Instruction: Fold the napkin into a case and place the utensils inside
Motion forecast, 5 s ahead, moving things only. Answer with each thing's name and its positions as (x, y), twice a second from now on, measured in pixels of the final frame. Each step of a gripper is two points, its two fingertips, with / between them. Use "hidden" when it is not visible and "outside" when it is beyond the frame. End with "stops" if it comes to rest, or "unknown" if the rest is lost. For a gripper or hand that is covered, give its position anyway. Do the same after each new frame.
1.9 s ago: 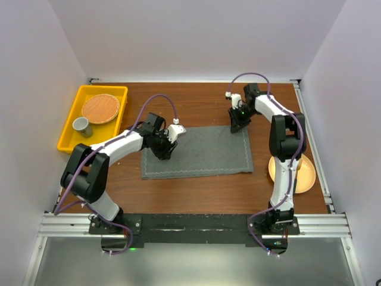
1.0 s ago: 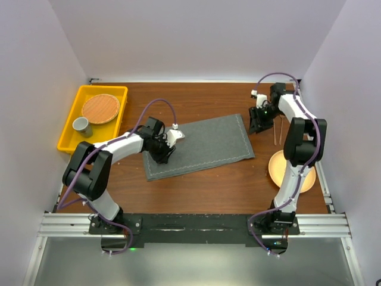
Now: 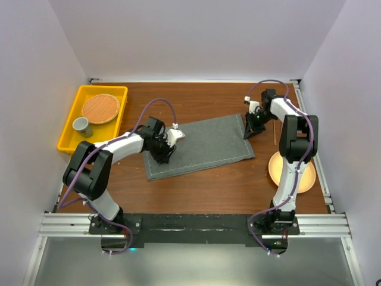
gray cloth napkin: (198, 147) (195, 146) (188, 147) (178, 149) (174, 151) (172, 151) (172, 151) (180, 146) (194, 139) (190, 148) (188, 157)
robot's left gripper: (165, 157)/(168, 162) (161, 150)/(171, 161) (147, 134)/(161, 141) (131, 130)/(148, 137) (126, 133)/(143, 139) (126, 135)/(143, 141) (127, 135)/(144, 140) (128, 134)/(143, 139) (128, 133)/(143, 139) (126, 132)/(142, 138) (122, 139)/(138, 143)
robot's right gripper: (245, 138)/(245, 138) (243, 134)/(243, 134) (217, 132)/(217, 132) (177, 141)/(177, 141) (163, 141)/(163, 141) (150, 146)/(157, 146) (177, 148)/(179, 146) (202, 147)/(203, 145) (192, 126)/(195, 123) (178, 144)/(181, 140) (180, 167)/(178, 157)

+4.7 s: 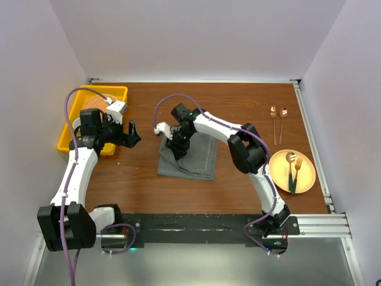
robot's left gripper: (123, 133)/(140, 138) (129, 141)/(140, 147) (177, 162)/(175, 172) (196, 167)/(193, 176) (197, 173)/(193, 181) (195, 176)/(195, 176) (196, 173)/(195, 177) (194, 176)/(194, 176) (199, 172)/(199, 172) stops
robot's right gripper: (177, 159)/(177, 154) (190, 158)/(189, 148) (221, 160)/(226, 158) (220, 158)/(228, 161) (217, 160)/(225, 164) (214, 162)/(222, 166) (213, 162)/(220, 167) stops

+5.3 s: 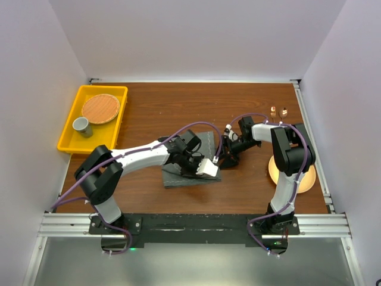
robot's left gripper: (198, 176)/(198, 176) (196, 171)/(194, 180) (180, 155)/(181, 161) (185, 154)/(184, 163) (195, 168)/(192, 177) (195, 177)/(192, 183) (195, 171)/(195, 171) (195, 168)/(192, 177) (185, 154)/(185, 161) (180, 164)/(179, 169) (175, 173)/(173, 179)

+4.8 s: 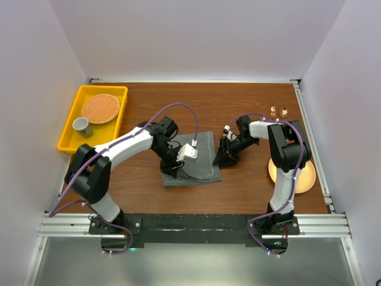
gray cloth napkin: (190, 159) (190, 159) (189, 159) (189, 159) (189, 159) (190, 155) (191, 152) stops
robot's left gripper: (178, 170)/(177, 177) (175, 149)/(175, 154) (176, 152)/(176, 155) (172, 164)/(171, 167) (169, 166)/(169, 169) (168, 177)/(168, 178) (174, 162)/(174, 164) (168, 155)/(167, 163) (171, 137)/(181, 146) (175, 164)/(175, 164) (174, 148)/(180, 151)
robot's right gripper: (213, 164)/(218, 168) (215, 165)/(217, 166) (215, 165)/(216, 165) (215, 165)/(215, 165) (215, 166)/(215, 166) (215, 166)/(215, 166) (215, 166)/(215, 166) (214, 158)/(222, 162) (198, 148)/(207, 150) (204, 163)/(208, 164) (199, 149)/(208, 151)

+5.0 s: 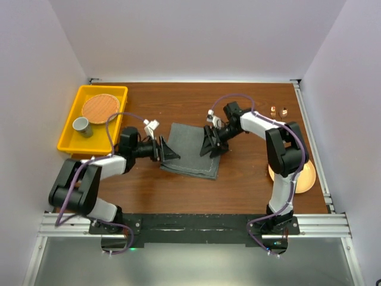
robot's left gripper: (173, 156)/(180, 157) (178, 150)/(185, 147) (178, 141)/(185, 137) (185, 132)/(193, 126) (182, 130)/(191, 123) (197, 125)/(207, 117) (181, 121)/(188, 112) (178, 123)/(186, 118) (176, 155)/(184, 153) (170, 162)/(177, 162) (168, 165)/(175, 168)
robot's right gripper: (200, 154)/(210, 157) (194, 144)/(201, 148) (197, 140)/(202, 145) (199, 130)/(205, 137) (205, 131)/(210, 139) stops

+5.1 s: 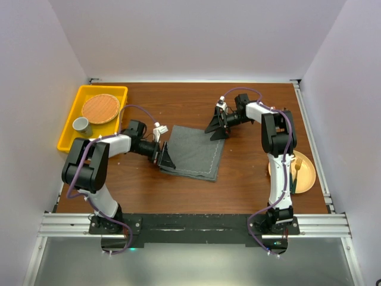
gray cloth napkin: (193, 153) (193, 153) (192, 159) (191, 160) stops
robot's left gripper: (169, 164)/(175, 167) (180, 147)/(188, 147) (173, 136)/(182, 137) (184, 155)/(184, 156) (190, 188)/(188, 191) (188, 190)/(187, 195) (187, 192)/(187, 192) (190, 181)/(189, 183) (190, 187)/(189, 191) (189, 189)/(189, 190) (189, 189)/(188, 193)
robot's right gripper: (206, 133)/(211, 140) (206, 133)/(211, 140) (205, 153)/(211, 159) (209, 148)/(211, 149) (206, 158)/(208, 158) (207, 159)/(209, 160) (207, 159)/(209, 160) (206, 155)/(209, 155) (206, 155)/(209, 156) (207, 156)/(209, 156) (207, 158)/(210, 158)

